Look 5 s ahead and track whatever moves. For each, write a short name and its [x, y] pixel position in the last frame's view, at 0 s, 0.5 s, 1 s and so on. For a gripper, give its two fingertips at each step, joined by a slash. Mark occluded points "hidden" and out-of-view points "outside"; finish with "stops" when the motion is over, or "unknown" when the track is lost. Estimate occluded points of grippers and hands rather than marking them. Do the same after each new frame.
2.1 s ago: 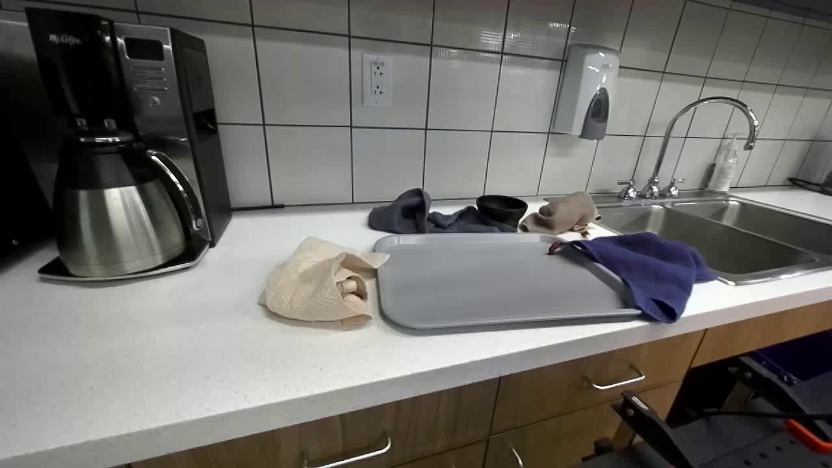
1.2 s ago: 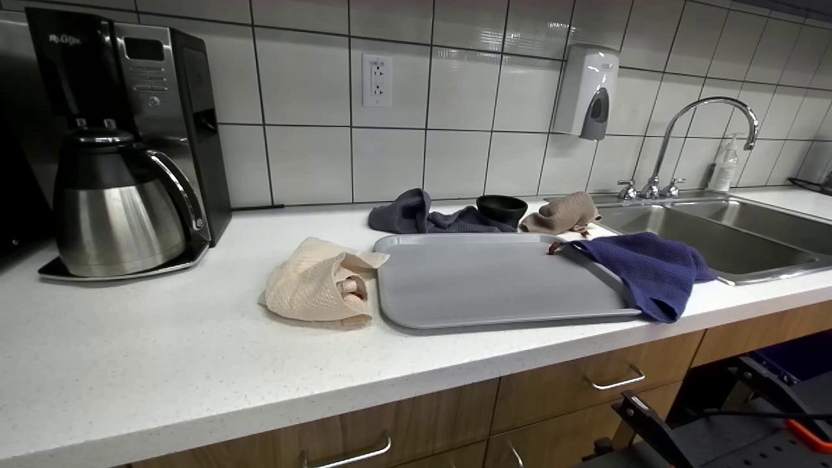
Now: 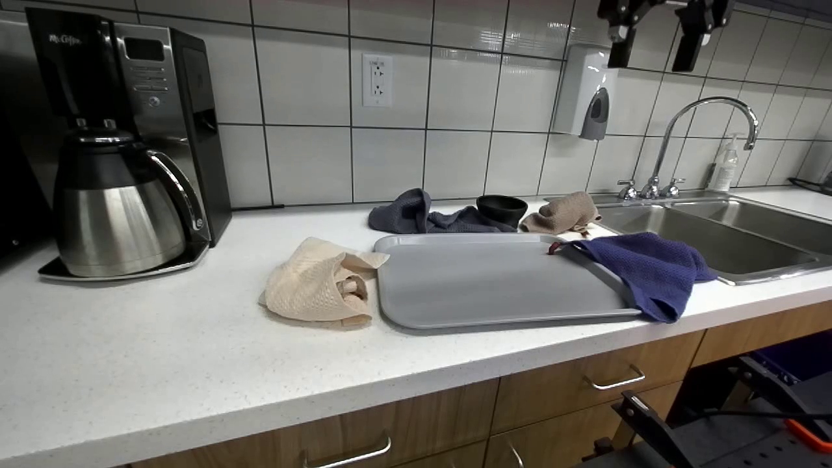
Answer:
gripper: [677, 72]/[621, 69] [692, 115]/[639, 117] [697, 130]/[644, 132] [697, 130]/[644, 132] [698, 138]/[645, 141] [699, 166]/[655, 172] [695, 191]/[662, 200] [683, 207]/[660, 218] [674, 221]/[655, 234] [670, 234]/[652, 248] [664, 247]/[646, 262]

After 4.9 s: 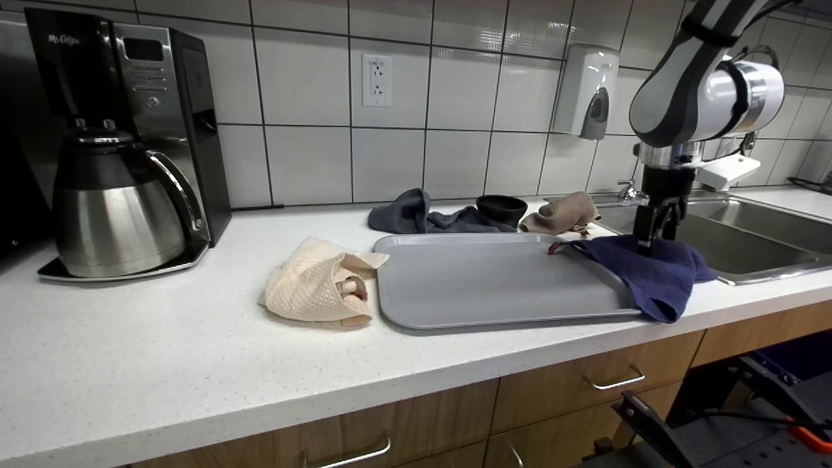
navy blue towel: [647, 269] [649, 270] [650, 269] [651, 263] [653, 254] [659, 236] [649, 213] [618, 191] [591, 177] [573, 169] [565, 167]
gripper: [666, 243]/[648, 258] [657, 254]/[639, 269] [651, 258]/[639, 268] [646, 256]/[645, 257] [652, 239]/[651, 239] [660, 210]/[659, 210] [648, 179]/[647, 180] [617, 155]/[616, 155] [590, 140]/[588, 140] [569, 131]/[568, 131] [560, 128]/[559, 129]

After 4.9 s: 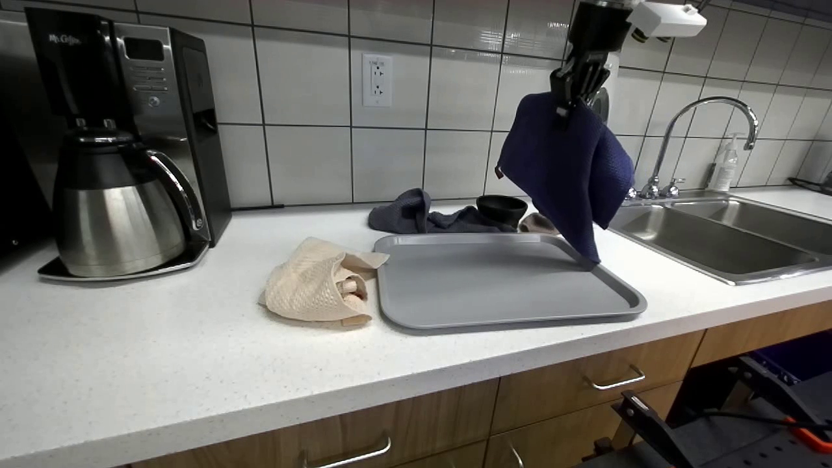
navy blue towel: [566, 165] [562, 177] [563, 200] [569, 223] [575, 245] [574, 259] [573, 266] [572, 270] stops
gripper: [561, 129]/[560, 129] [557, 141]/[556, 142] [557, 163]/[556, 164] [562, 187]/[560, 187] [566, 211]/[564, 212] [569, 235]/[568, 235] [572, 249]/[570, 249] [577, 254]/[571, 255] [597, 219]/[567, 225] [612, 189]/[569, 195] [617, 188]/[573, 194]

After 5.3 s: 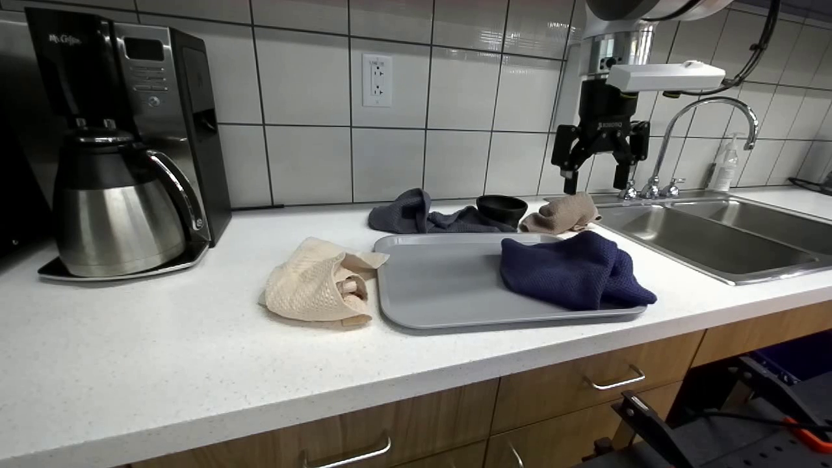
gripper: [617, 188]/[573, 194] [620, 184]/[575, 188] [622, 183]/[576, 184] [621, 185]/[575, 184] [613, 190]/[569, 185] [598, 199]/[558, 192] [588, 209]/[551, 201] [583, 215]/[548, 207] [581, 221]/[546, 213] [579, 223]/[546, 216] [570, 224]/[556, 221]

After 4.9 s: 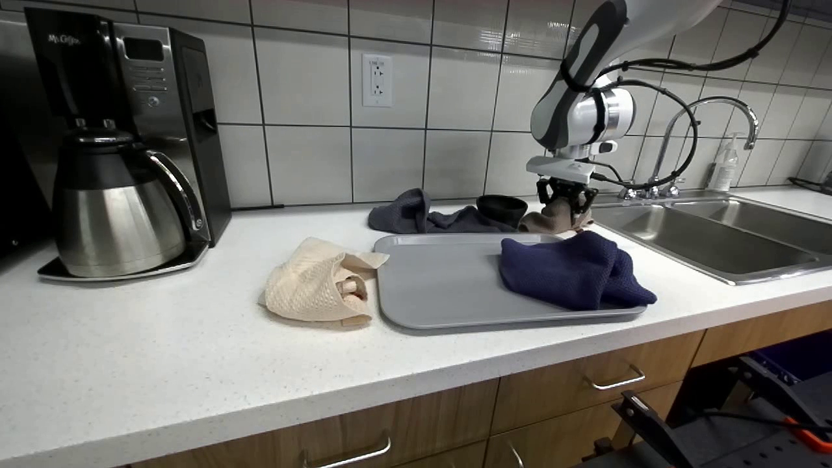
brown cloth: [559, 217] [558, 217] [563, 216] [567, 210] [573, 198] [581, 186] [587, 179] [580, 173] [572, 172] [557, 180] [550, 195]
gripper: [572, 225]/[553, 220] [567, 222]/[562, 221] [573, 220]/[567, 219] [574, 207]/[569, 206] [580, 189]/[574, 188] [589, 178]/[584, 177] [595, 170]/[589, 169] [586, 162]/[580, 162] [576, 159]/[569, 159] [559, 166]/[552, 166] [550, 182]/[543, 182]

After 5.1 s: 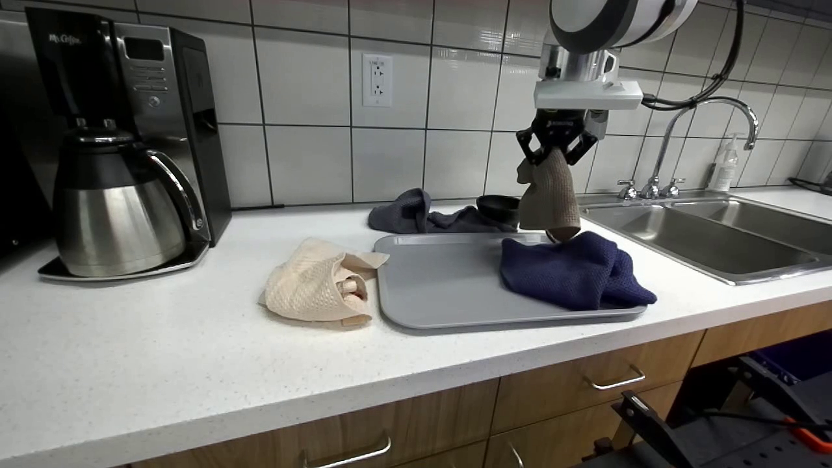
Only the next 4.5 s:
brown cloth: [549, 198] [550, 215] [552, 232] [555, 245] stops
gripper: [550, 184]/[543, 184] [552, 203]/[545, 203] [556, 222]/[549, 223] [562, 240]/[555, 242] [573, 253]/[559, 256] [582, 236]/[543, 245] [577, 210]/[532, 220] [561, 190]/[517, 199] [553, 184]/[509, 193] [553, 184]/[509, 193]

